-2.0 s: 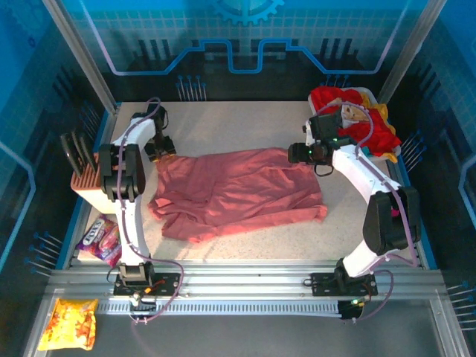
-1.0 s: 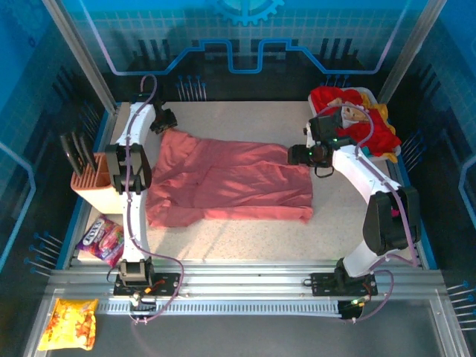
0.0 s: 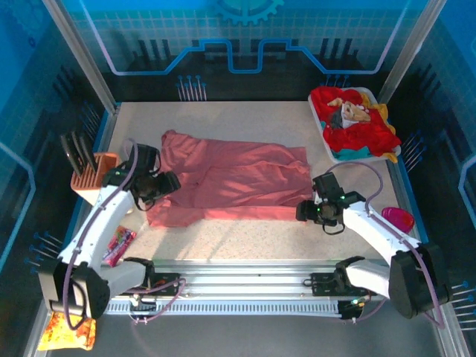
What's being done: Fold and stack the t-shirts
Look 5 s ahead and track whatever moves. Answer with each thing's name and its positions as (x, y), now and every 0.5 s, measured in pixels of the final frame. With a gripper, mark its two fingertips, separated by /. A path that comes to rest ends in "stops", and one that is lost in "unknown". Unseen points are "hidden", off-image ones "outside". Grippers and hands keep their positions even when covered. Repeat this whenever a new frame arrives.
robot's left gripper: (159, 195)/(175, 187) (163, 222)/(175, 214) (164, 223)/(173, 216) (166, 230)/(174, 223) (171, 222)/(171, 222) (163, 217)/(163, 217) (170, 190)/(170, 190) (178, 217)/(190, 215) (171, 197)/(181, 195) (176, 204)/(184, 202) (176, 210)/(181, 209)
robot's right gripper: (301, 215)/(319, 218) (301, 211)/(319, 215) (302, 211)/(318, 215) (302, 210)/(317, 213) (304, 209)/(308, 210) (310, 209)/(310, 209) (309, 198)/(310, 198) stops

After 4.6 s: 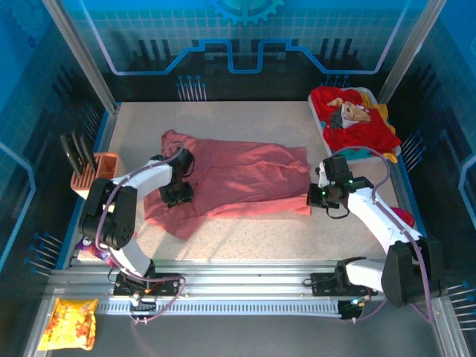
salmon pink t-shirt: (222, 181) (221, 185) (220, 189) (219, 193) (219, 193) (219, 193) (219, 193) (224, 188) (225, 184) stops
robot's left gripper: (176, 206)/(184, 203) (177, 209)/(180, 208) (169, 203)/(169, 203) (158, 212)/(158, 212) (162, 215)/(169, 213) (160, 187)/(177, 183) (174, 183)/(187, 180) (186, 163)/(198, 161) (180, 161)/(197, 157) (177, 210)/(190, 205) (178, 246)/(187, 242)
robot's right gripper: (310, 200)/(310, 200) (310, 200)/(310, 201) (311, 201)/(312, 201) (313, 207)/(313, 207) (318, 205)/(319, 205) (319, 205)/(319, 205) (318, 204)/(318, 204) (319, 198)/(320, 198) (321, 191)/(322, 191) stops

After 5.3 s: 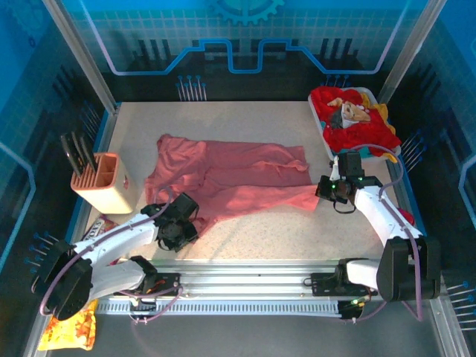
salmon pink t-shirt: (225, 184) (225, 184) (225, 184) (225, 184) (227, 181) (228, 176) (229, 172) stops
robot's left gripper: (184, 245)/(192, 240) (186, 246)/(191, 243) (185, 238)/(186, 238) (158, 225)/(158, 225) (153, 217)/(153, 217) (153, 184)/(153, 184) (156, 161)/(156, 161) (154, 155)/(154, 155) (152, 153)/(152, 153) (157, 154)/(158, 154) (150, 155)/(166, 146)
robot's right gripper: (320, 191)/(320, 192) (319, 191)/(319, 192) (319, 193)/(320, 193) (323, 199)/(323, 200) (323, 199)/(323, 199) (313, 176)/(313, 176) (307, 166)/(307, 166) (309, 167)/(310, 167) (310, 170)/(312, 170) (295, 163)/(314, 167) (275, 163)/(296, 162)

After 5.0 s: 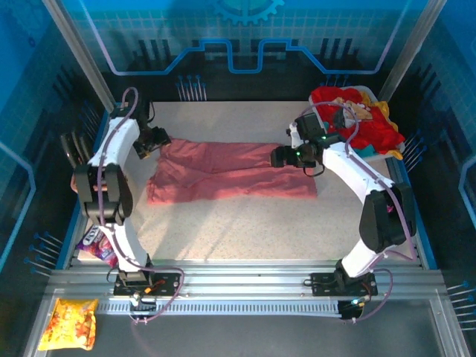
robot's left gripper: (150, 155)/(165, 146) (171, 196)/(183, 188) (184, 194)/(192, 184) (187, 192)/(191, 184) (187, 192)/(190, 186) (189, 186)/(189, 186) (189, 163)/(189, 163) (196, 149)/(196, 149) (187, 153)/(202, 143) (173, 167)/(177, 163) (174, 167)/(178, 164)
robot's right gripper: (275, 163)/(296, 162) (276, 171)/(298, 170) (276, 174)/(298, 173) (276, 174)/(298, 173) (277, 174)/(299, 173) (278, 175)/(300, 174) stops

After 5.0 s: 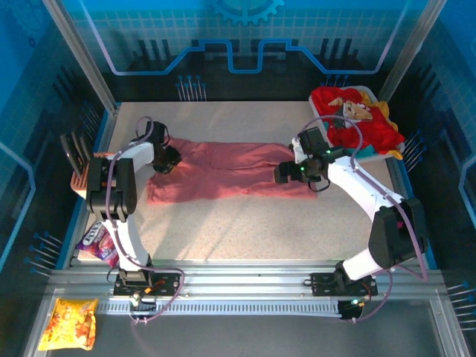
salmon pink t-shirt: (229, 170) (229, 170) (229, 170) (229, 170) (229, 170) (230, 166) (232, 158) (234, 152) stops
robot's left gripper: (175, 167)/(178, 164) (174, 145)/(179, 141) (174, 181)/(187, 169) (177, 209)/(188, 197) (178, 208)/(185, 199) (177, 206)/(185, 198) (178, 184)/(188, 175) (177, 145)/(186, 136) (195, 174)/(206, 163) (249, 197)/(258, 190) (277, 198)/(282, 193)
robot's right gripper: (279, 178)/(301, 177) (284, 177)/(307, 177) (294, 178)/(318, 182) (298, 186)/(316, 192) (301, 191)/(312, 195) (299, 197)/(318, 202) (290, 166)/(313, 168) (283, 153)/(306, 154) (278, 152)/(300, 153) (281, 156)/(304, 158) (285, 157)/(308, 160)

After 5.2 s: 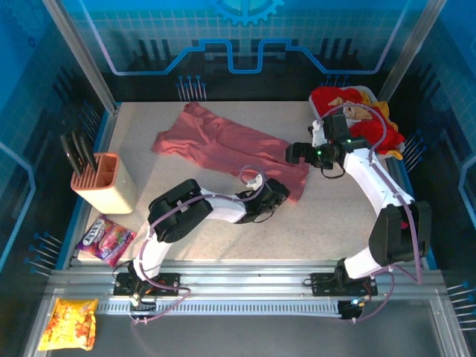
salmon pink t-shirt: (234, 152) (234, 152) (231, 154) (229, 156) (224, 163) (216, 176) (213, 181) (213, 181) (213, 181) (218, 180) (236, 179)
robot's left gripper: (280, 196)/(285, 192) (280, 197)/(280, 196) (275, 195)/(275, 195) (267, 203)/(267, 203) (248, 218)/(248, 218) (210, 242)/(210, 242) (187, 245)/(204, 233) (187, 229)/(203, 217) (187, 230)/(203, 218) (188, 229)/(203, 217) (190, 226)/(206, 215)
robot's right gripper: (288, 158)/(311, 162) (292, 158)/(315, 162) (293, 161)/(315, 166) (289, 156)/(312, 160) (278, 164)/(300, 165) (265, 166)/(286, 166) (232, 142)/(248, 141) (221, 148)/(234, 147) (223, 148)/(227, 147) (230, 148)/(230, 148) (259, 150)/(259, 150)

